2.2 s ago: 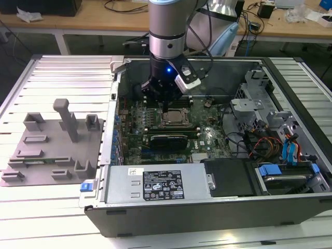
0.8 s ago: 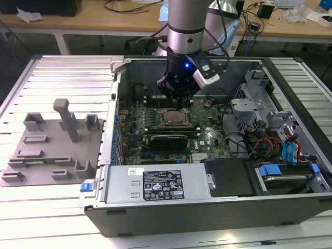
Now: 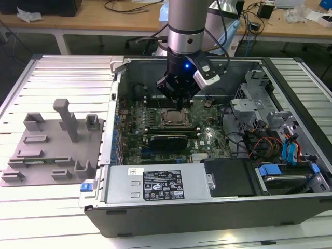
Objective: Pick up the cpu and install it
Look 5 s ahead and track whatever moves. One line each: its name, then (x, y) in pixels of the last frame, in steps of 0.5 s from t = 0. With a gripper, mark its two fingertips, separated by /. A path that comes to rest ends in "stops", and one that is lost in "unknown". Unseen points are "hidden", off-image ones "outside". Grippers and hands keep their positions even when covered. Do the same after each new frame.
gripper: (179, 109)/(179, 109) (179, 109)/(179, 109) (178, 109)/(177, 109) (175, 109)/(175, 109) (172, 109)/(172, 109) (169, 109)/(169, 109) (164, 109)/(164, 109) (158, 109)/(157, 109) (154, 109)/(154, 109) (153, 108)/(153, 109) (152, 106)/(152, 106)

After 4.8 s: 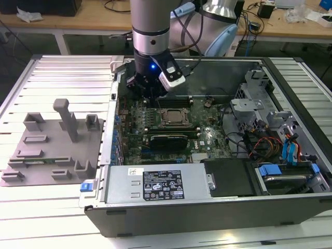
metal CPU socket lever: (158, 101) (158, 101) (158, 101) (158, 101) (158, 101) (158, 101) (160, 101) (165, 102) (171, 104) stops
gripper: (153, 107)/(153, 107) (152, 104)/(152, 104) (151, 102)/(151, 102) (151, 99)/(150, 99) (150, 98)/(150, 98) (152, 97)/(151, 97) (157, 97)/(157, 97) (166, 97)/(166, 97) (167, 97)/(167, 97) (169, 100)/(168, 100) (169, 102)/(169, 102)

